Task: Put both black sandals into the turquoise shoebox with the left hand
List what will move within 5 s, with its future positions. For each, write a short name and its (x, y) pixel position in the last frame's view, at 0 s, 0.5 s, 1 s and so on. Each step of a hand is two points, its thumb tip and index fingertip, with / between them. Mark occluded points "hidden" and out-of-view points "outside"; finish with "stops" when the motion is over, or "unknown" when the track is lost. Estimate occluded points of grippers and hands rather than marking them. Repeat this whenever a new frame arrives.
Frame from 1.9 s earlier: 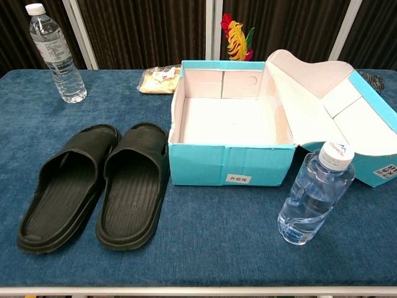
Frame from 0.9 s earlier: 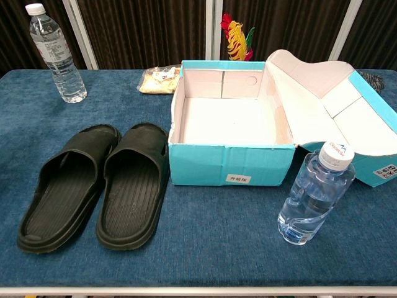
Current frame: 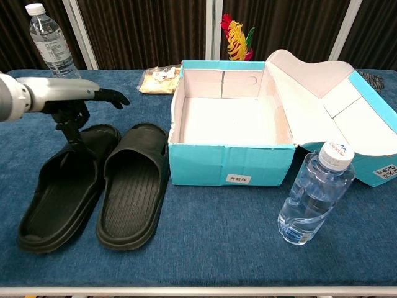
black sandal: (134, 186) (134, 186) (135, 186) (134, 181) (106, 134) (142, 66) (203, 65) (232, 84) (238, 102) (240, 112) (241, 118)
left robot hand: (96, 157)/(122, 108) (113, 164)/(135, 119) (115, 163)/(141, 126) (122, 157)/(132, 128) (91, 107)/(97, 78) (127, 50)/(130, 22) (188, 52)/(186, 26) (217, 71)/(212, 46) (224, 93)/(217, 67) (228, 109)/(223, 80) (230, 107)/(232, 67)

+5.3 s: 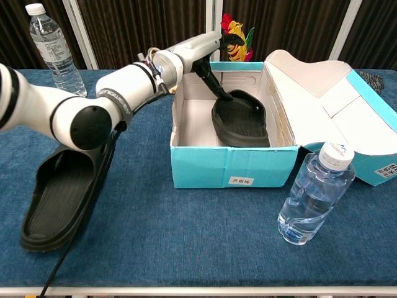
black sandal: (67, 187) (67, 187) (67, 187) (67, 187) (67, 187) (67, 187) (65, 186) (64, 188) (66, 190) (74, 179) (85, 119)
left robot hand: (232, 99)/(243, 45) (227, 109)/(258, 48) (223, 147)/(257, 91) (198, 122)/(229, 64) (117, 95)/(140, 38) (45, 133)/(67, 91) (56, 164)/(77, 127) (53, 167)/(77, 135) (59, 166)/(81, 136) (67, 152)/(84, 125) (74, 102)/(82, 75)

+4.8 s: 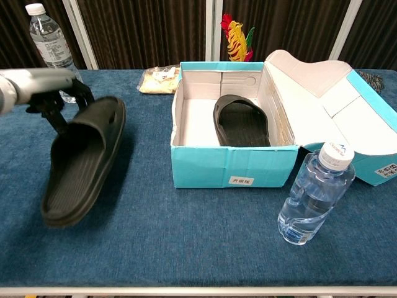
black sandal: (82, 160) (88, 59) (161, 58) (197, 74) (202, 91) (203, 104) (205, 115) (207, 119) stops
turquoise shoebox: (274, 124) (274, 124) (274, 124) (274, 124) (273, 125) (273, 125) (275, 126) (279, 131) stops
left robot hand: (70, 137)/(84, 110) (79, 51)/(80, 22) (153, 51)/(153, 22) (189, 65)/(182, 38) (197, 82)/(189, 54) (198, 96)/(190, 69) (197, 109)/(190, 83) (199, 111)/(199, 71) (185, 94)/(193, 41) (200, 76)/(213, 62) (213, 84)/(225, 77)

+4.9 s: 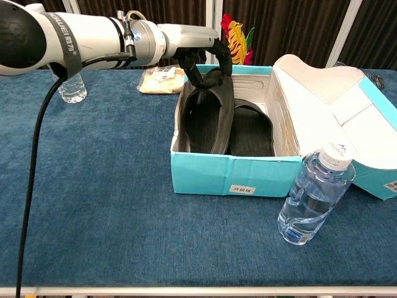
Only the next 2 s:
left robot hand: (215, 83)/(226, 74) (207, 91)/(218, 85) (151, 44)/(163, 27) outside outside

